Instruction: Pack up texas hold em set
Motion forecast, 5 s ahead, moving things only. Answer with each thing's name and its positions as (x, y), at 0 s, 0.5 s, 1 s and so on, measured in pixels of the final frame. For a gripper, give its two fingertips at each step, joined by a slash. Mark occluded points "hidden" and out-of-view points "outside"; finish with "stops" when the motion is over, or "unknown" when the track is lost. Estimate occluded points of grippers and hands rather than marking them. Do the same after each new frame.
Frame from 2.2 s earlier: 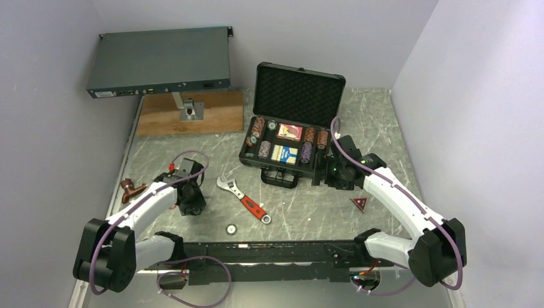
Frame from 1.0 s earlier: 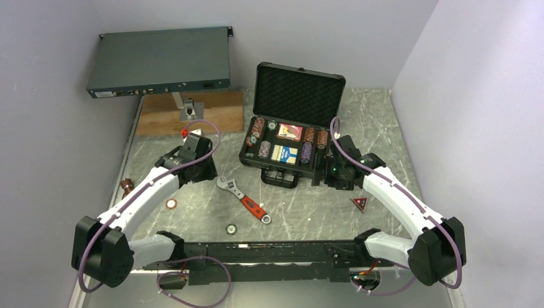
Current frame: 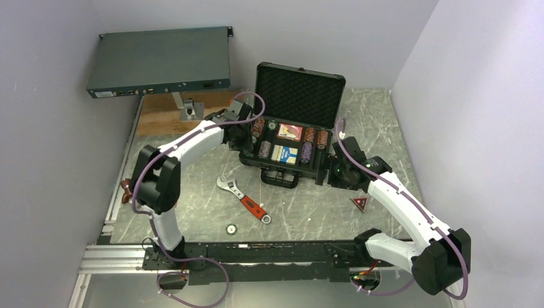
robot's left gripper: (243, 149)/(251, 149) (243, 151)/(256, 150) (238, 145)/(256, 145) (218, 176)/(237, 178) (212, 192)/(238, 198) (217, 202)/(239, 209) (225, 218)/(244, 229) (226, 226)/(242, 233) (227, 227)/(238, 231) (228, 227)/(237, 230) (235, 223)/(244, 226)

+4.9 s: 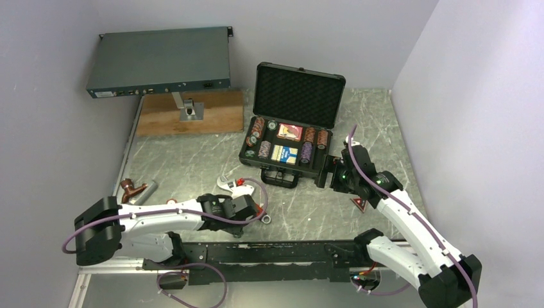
green and white poker chip: (237, 233) (237, 233) hidden hidden hidden hidden hidden hidden hidden (284, 247) (284, 247)
robot's left gripper: (233, 225)/(240, 228) (229, 222)/(248, 230) (228, 228)/(243, 235) (233, 230)/(244, 235) (234, 230)/(242, 234) (233, 226)/(242, 231) (236, 215)/(245, 219) (242, 189)/(251, 193) (246, 166)/(254, 169) (246, 153)/(252, 155) (238, 172)/(252, 179)

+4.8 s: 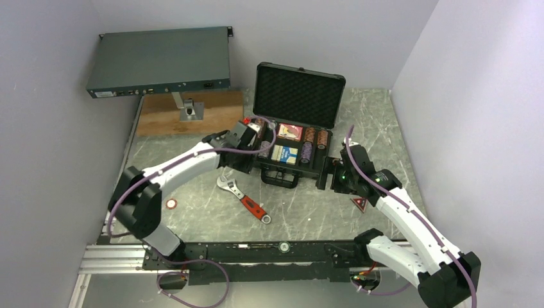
green and white poker chip: (284, 247) (284, 247) (284, 247) hidden hidden hidden hidden (273, 236) hidden hidden hidden
robot's left gripper: (236, 164)/(249, 169) (256, 195)/(268, 209) (275, 220)/(280, 239) (281, 233)/(283, 254) (282, 234)/(284, 254) (290, 235)/(292, 245) (286, 222)/(289, 231) (270, 216)/(277, 233) (271, 223)/(277, 241) (270, 228)/(276, 247) (269, 232)/(274, 246)
robot's right gripper: (317, 184)/(340, 187) (319, 171)/(343, 177) (328, 164)/(352, 173) (330, 177)/(354, 187) (329, 179)/(353, 189) (329, 181)/(353, 191) (329, 182)/(353, 191) (328, 181)/(353, 190) (325, 182)/(349, 190) (322, 185)/(346, 193) (322, 185)/(345, 193)

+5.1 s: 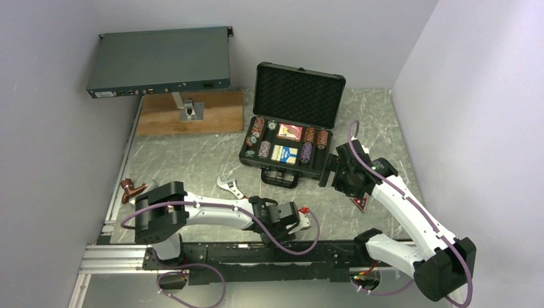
robot's left gripper: (269, 232)/(273, 245) (270, 231)/(272, 239) (273, 220)/(276, 226) (260, 211)/(273, 233) (263, 215)/(281, 227) (262, 225)/(279, 236) (265, 229)/(279, 238) stops
robot's right gripper: (322, 185)/(345, 193) (322, 184)/(345, 192) (322, 181)/(346, 190) (324, 182)/(348, 191) (323, 190)/(347, 198) (320, 191)/(344, 198) (319, 192)/(343, 199) stops

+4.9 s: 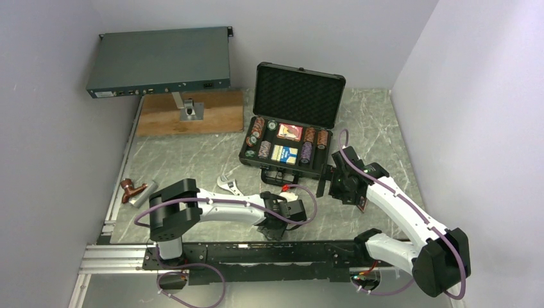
green and white poker chip: (271, 236) (257, 229) hidden (232, 215) (232, 215) (231, 215) (231, 214) (233, 205) (240, 179) (247, 154) (249, 149)
robot's left gripper: (268, 233)/(275, 237) (264, 231)/(271, 235) (258, 223)/(268, 228) (223, 212)/(239, 215) (225, 211)/(241, 214) (229, 212)/(238, 214) (228, 213)/(237, 214) (228, 204)/(238, 206) (237, 177)/(247, 179) (244, 148)/(253, 149) (245, 146)/(253, 147)

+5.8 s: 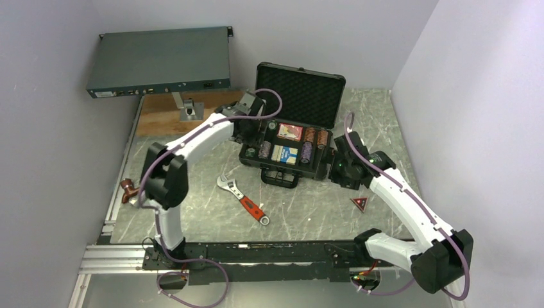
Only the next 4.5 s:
red triangular all-in button: (360, 203) hidden hidden hidden (360, 203) (360, 203) (360, 203) (350, 196) stops
robot's left gripper: (242, 142)/(259, 146) (210, 142)/(235, 148) (192, 173)/(217, 180) (196, 183)/(219, 190) (194, 182)/(218, 188) (193, 181)/(217, 187) stops
robot's right gripper: (316, 177)/(340, 184) (321, 171)/(345, 177) (340, 183)/(362, 198) (347, 194)/(366, 213) (342, 187)/(361, 202) (352, 189)/(370, 206) (351, 191)/(366, 206) (334, 186)/(349, 199) (343, 183)/(358, 200) (347, 183)/(356, 204)

